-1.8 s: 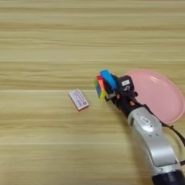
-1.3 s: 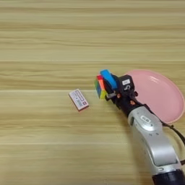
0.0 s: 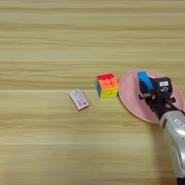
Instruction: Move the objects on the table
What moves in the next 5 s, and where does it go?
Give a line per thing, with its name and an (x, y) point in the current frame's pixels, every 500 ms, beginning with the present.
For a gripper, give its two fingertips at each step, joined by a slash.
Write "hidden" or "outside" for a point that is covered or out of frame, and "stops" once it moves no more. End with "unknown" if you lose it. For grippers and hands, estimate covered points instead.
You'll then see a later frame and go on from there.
blue rectangular block: (147, 83) (154, 90) (161, 94) (161, 95) (160, 95) stops
black robot gripper: (139, 79)/(148, 77) (146, 86)/(155, 84) (153, 90)/(162, 88) (154, 90)/(163, 89) (151, 91)/(166, 88) (145, 87)/(170, 83) (135, 81)/(163, 77) (115, 77)/(142, 71) (100, 78)/(126, 70) (96, 81)/(121, 73) (95, 83)/(120, 75)

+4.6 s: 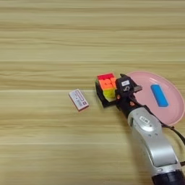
multicoloured Rubik's cube: (107, 86) (107, 86) (107, 86) (107, 86) (107, 85) (108, 82) (114, 77) (127, 73) (140, 77) (140, 83) (140, 89)
black robot gripper: (95, 82)/(121, 74) (95, 83)/(119, 75) (94, 84)/(119, 76) (95, 85)/(117, 77) (98, 84)/(114, 78) (98, 82)/(116, 75) (104, 76)/(123, 70) (117, 72)/(137, 67) (130, 75)/(150, 71) (130, 81)/(149, 77) (130, 87)/(149, 83)

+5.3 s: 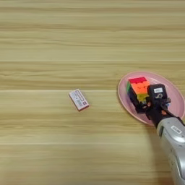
black robot gripper: (130, 88)/(148, 84) (129, 88)/(149, 84) (125, 88)/(152, 84) (125, 85)/(153, 81) (110, 82)/(138, 73) (90, 90)/(115, 78) (80, 97)/(104, 83) (73, 102)/(96, 88) (66, 108)/(88, 93) (66, 106)/(88, 92) (77, 89)/(102, 76)

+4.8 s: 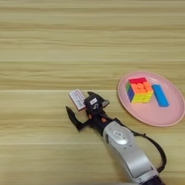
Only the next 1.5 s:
black robot gripper: (66, 106)/(88, 92) (94, 64)/(124, 52) (134, 58)/(162, 53) (158, 54)/(184, 53)

